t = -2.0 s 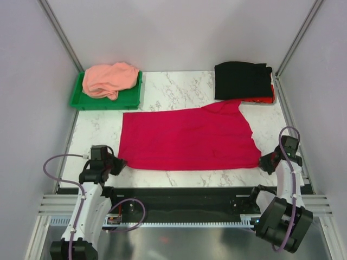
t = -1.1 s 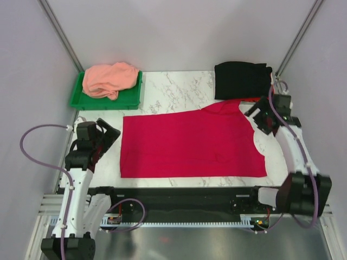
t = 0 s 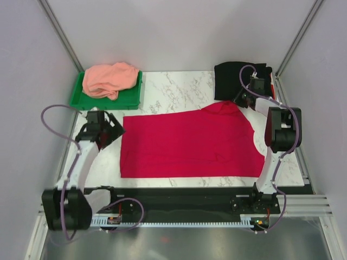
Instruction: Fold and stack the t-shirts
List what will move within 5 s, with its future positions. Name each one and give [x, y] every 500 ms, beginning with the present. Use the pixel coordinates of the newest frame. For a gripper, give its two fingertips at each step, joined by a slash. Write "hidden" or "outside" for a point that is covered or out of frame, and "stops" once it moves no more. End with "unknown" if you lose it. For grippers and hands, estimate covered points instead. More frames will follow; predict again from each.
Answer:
robot's left gripper: [110, 141]/[124, 131] [116, 121]/[126, 114] [117, 125]/[127, 119] [117, 123]/[126, 117] [117, 124]/[127, 118] [118, 127]/[128, 121] [118, 127]/[128, 121] [118, 127]/[127, 121] [123, 118]/[127, 116] [128, 116]/[128, 116] [125, 115]/[125, 115]
robot's right gripper: [233, 101]/[233, 101] [233, 102]/[233, 102] [226, 108]/[237, 113] [233, 98]/[243, 104] [232, 92]/[242, 98] [233, 97]/[243, 102] [226, 104]/[235, 108] [229, 109]/[229, 109] [223, 103]/[223, 103] [223, 105]/[223, 105] [229, 113]/[229, 113]

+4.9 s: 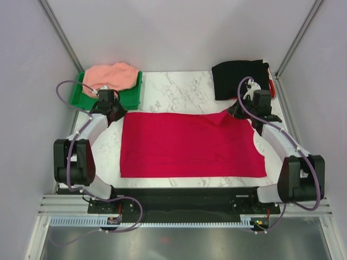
crimson t-shirt: [191, 145] [192, 149] [192, 152] [191, 150] [181, 146] [169, 140] [173, 132] [177, 124] stops
robot's left gripper: [125, 113]/[125, 113] [125, 123]/[125, 123] [111, 134]/[125, 123] [125, 128]/[139, 121] [142, 141]/[154, 138] [148, 168]/[160, 162] [175, 163]/[187, 156] [181, 148]/[193, 142] [153, 153]/[167, 148] [134, 165]/[146, 158] [137, 167]/[148, 160]
robot's right gripper: [228, 110]/[228, 110] [237, 123]/[237, 123] [238, 136]/[251, 145] [228, 144]/[242, 154] [212, 127]/[226, 135] [169, 100]/[182, 105] [173, 80]/[184, 86] [176, 78]/[187, 83] [191, 91]/[207, 94] [191, 168]/[207, 168] [188, 168]/[199, 170]

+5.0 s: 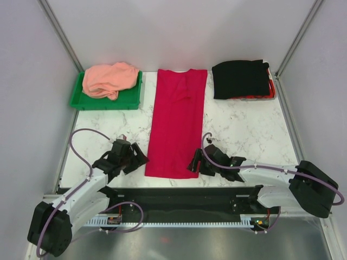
crimson t-shirt: [177, 124] [177, 124] [177, 124] [180, 129] [182, 123] [182, 113] stops
robot's left gripper: [137, 167]/[148, 160] [140, 168]/[148, 164] [148, 169]/[151, 168] [153, 170]/[153, 170] [152, 155]/[152, 155] [152, 119]/[152, 119] [158, 109]/[160, 108] [151, 96]/[162, 90] [144, 135]/[156, 131] [147, 138]/[157, 134] [150, 140]/[157, 137]
robot's right gripper: [188, 168]/[199, 170] [193, 171]/[197, 173] [196, 173]/[196, 173] [203, 177]/[203, 177] [204, 165]/[204, 165] [209, 122]/[209, 122] [203, 114]/[205, 114] [202, 97]/[214, 100] [199, 138]/[212, 138] [202, 142]/[211, 144] [202, 139]/[207, 140]

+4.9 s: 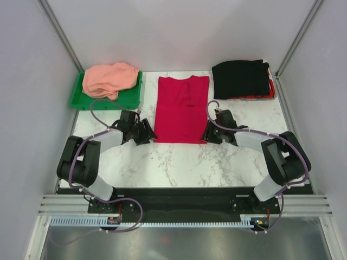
crimson t-shirt: [182, 110] [182, 110] [185, 123] [188, 131] [190, 134] [190, 134] [190, 133] [189, 133] [182, 133] [180, 132] [177, 133]
robot's left gripper: [150, 141]/[157, 138] [156, 140]/[156, 140] [162, 147]/[162, 147] [165, 165]/[165, 165] [161, 134]/[161, 134] [159, 123]/[159, 123] [153, 117]/[168, 110] [146, 120]/[162, 114] [136, 130]/[153, 127] [114, 137]/[134, 135] [111, 140]/[130, 138]
robot's right gripper: [201, 139]/[207, 140] [204, 139]/[204, 140] [210, 149]/[210, 149] [221, 154]/[221, 154] [220, 127]/[220, 127] [213, 115]/[213, 115] [206, 115]/[222, 118] [207, 136]/[221, 141] [201, 143]/[216, 146] [197, 121]/[211, 124] [196, 122]/[196, 122]

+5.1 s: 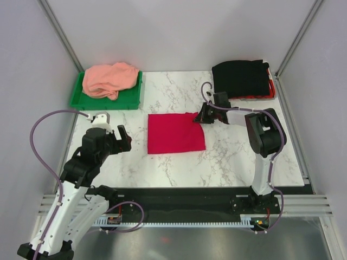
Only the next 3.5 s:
crimson t-shirt: [176, 133] [195, 118] [219, 89] [235, 74] [239, 74] [239, 76] stops
robot's right gripper: [195, 122]/[195, 122] [211, 100]/[211, 100] [227, 69]/[227, 69] [246, 55]/[246, 55] [257, 56]/[257, 56] [255, 59]/[270, 61] [278, 49]/[295, 59] [192, 113]/[210, 113]

